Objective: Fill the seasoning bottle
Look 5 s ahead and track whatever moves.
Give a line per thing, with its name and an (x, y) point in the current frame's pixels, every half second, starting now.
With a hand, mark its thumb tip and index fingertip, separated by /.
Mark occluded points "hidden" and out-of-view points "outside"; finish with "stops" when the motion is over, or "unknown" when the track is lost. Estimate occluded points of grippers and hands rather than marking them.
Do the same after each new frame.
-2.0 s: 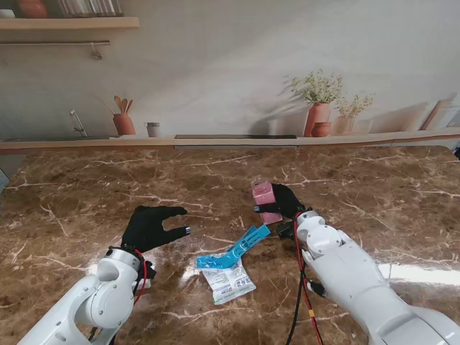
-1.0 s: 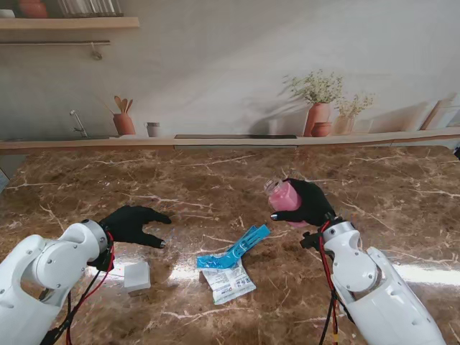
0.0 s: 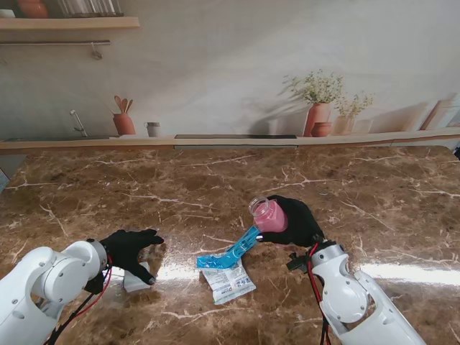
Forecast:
clear bottle with pink seasoning: (271, 220) (271, 222) (270, 223) (267, 223) (266, 222) (264, 222) (265, 221) (266, 221) (264, 220) (259, 219) (256, 219)
white square bottle cap: (137, 276) (134, 277) (134, 277) (135, 275) (138, 269) (141, 264) (148, 261) (159, 245) (183, 218) (214, 203) (232, 195)
left robot hand: (153, 281)/(162, 241) (146, 288)/(157, 248) (138, 296)/(151, 253) (138, 295)/(154, 252) (139, 285)/(158, 252) (143, 278)/(161, 253) (152, 276)/(168, 251) (165, 260)/(178, 234) (190, 233)/(203, 205) (221, 219)/(235, 189) (239, 212)/(254, 182)
right robot hand: (257, 238)/(267, 198) (257, 239)/(268, 199) (255, 240)/(267, 200) (253, 240)/(264, 199) (251, 239)/(262, 199) (250, 239)/(261, 198) (251, 238)/(262, 198) (252, 237)/(263, 198) (251, 237)/(260, 198) (244, 237)/(254, 197) (240, 236)/(250, 196)

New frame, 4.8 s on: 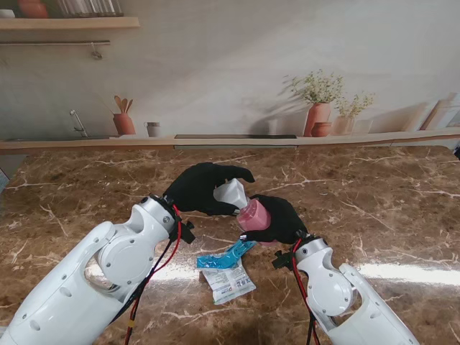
clear bottle with pink seasoning: (256, 219) (255, 218) (254, 218) (253, 219) (252, 219) (252, 219) (252, 217) (251, 216) (251, 215) stops
white square bottle cap: (231, 195) (234, 196) (236, 198) (236, 197) (236, 198) (237, 200) (238, 199) (240, 195) (242, 192) (243, 189) (243, 187)
left robot hand: (238, 211)/(253, 180) (240, 214)/(257, 183) (242, 215)/(260, 185) (243, 215)/(260, 185) (243, 215)/(261, 187) (241, 217)/(263, 191) (238, 214)/(264, 190) (239, 210)/(262, 183) (240, 205)/(260, 176) (242, 202)/(259, 171) (247, 201)/(262, 173)
right robot hand: (241, 237)/(250, 197) (239, 235)/(251, 195) (238, 233)/(251, 193) (236, 234)/(250, 193) (235, 235)/(250, 193) (234, 235)/(252, 194) (234, 233)/(253, 193) (234, 230)/(254, 191) (233, 228)/(255, 189) (233, 225)/(255, 187) (233, 223)/(255, 186)

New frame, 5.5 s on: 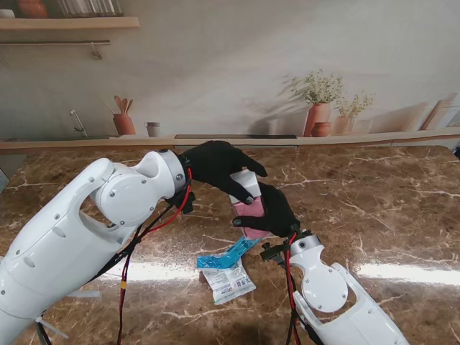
left robot hand: (252, 201)/(266, 175) (243, 200)/(274, 175) (246, 200)/(272, 159) (251, 184)/(253, 148) (253, 193)/(259, 159) (249, 196)/(266, 161) (253, 196)/(271, 160) (254, 197)/(265, 159) (250, 199)/(267, 165) (245, 201)/(272, 174) (244, 203)/(277, 171)

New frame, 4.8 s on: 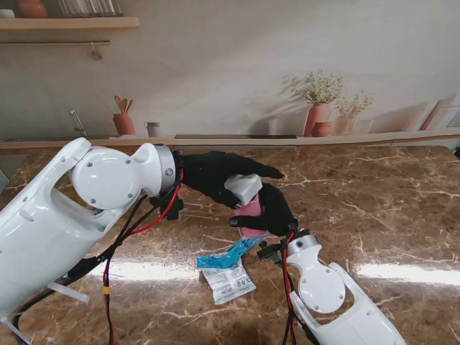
left robot hand: (239, 206)/(282, 175) (253, 197)/(268, 164) (257, 193)/(260, 156) (248, 196)/(261, 149) (248, 199)/(256, 160) (244, 206)/(262, 170) (247, 204)/(259, 160) (254, 198)/(238, 168) (251, 204)/(237, 172) (236, 206)/(251, 171) (236, 204)/(256, 168)

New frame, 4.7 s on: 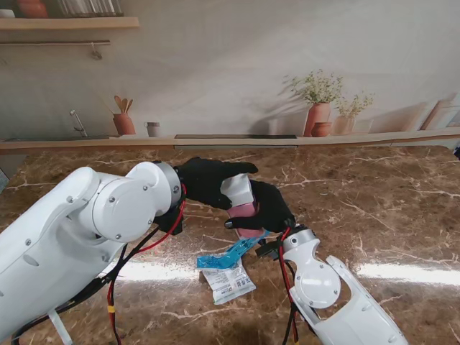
clear bottle with pink seasoning: (244, 211) (244, 210) (245, 210) (245, 210) (245, 210) (249, 208) (260, 204) (277, 200) (291, 196) (290, 200) (288, 202)
white square bottle cap: (237, 190) (238, 189) (239, 189) (240, 188) (239, 188) (243, 185) (257, 180) (277, 178) (293, 179) (292, 184) (290, 188)
left robot hand: (230, 206)/(257, 170) (240, 203)/(256, 167) (249, 200)/(256, 164) (252, 199)/(257, 163) (236, 204)/(264, 166) (236, 197)/(266, 160) (232, 194)/(241, 150) (209, 208)/(207, 170) (201, 217)/(197, 182) (200, 221)/(197, 187) (200, 222)/(197, 189)
right robot hand: (226, 224)/(249, 181) (225, 224)/(250, 181) (225, 224)/(250, 181) (225, 224)/(250, 180) (225, 223)/(249, 180) (230, 219)/(254, 178) (242, 212)/(269, 174) (260, 205)/(287, 173) (275, 200)/(304, 174) (276, 203)/(301, 177) (276, 206)/(296, 178)

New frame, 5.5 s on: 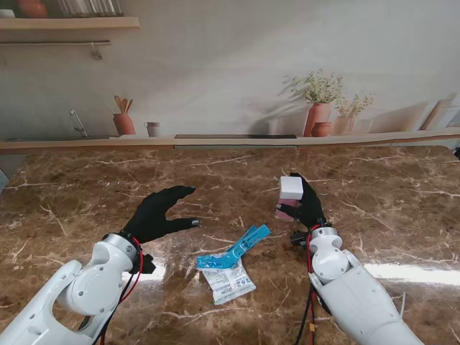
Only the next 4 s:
left robot hand: (198, 223)/(194, 189) (198, 228)/(195, 193) (202, 232)/(199, 197) (206, 237)/(202, 200) stops
right robot hand: (277, 206)/(291, 174) (293, 214)/(305, 175) (284, 223)/(292, 183) (275, 233)/(277, 192) (267, 240)/(266, 198) (265, 241)/(263, 198) (263, 242)/(261, 198) stops

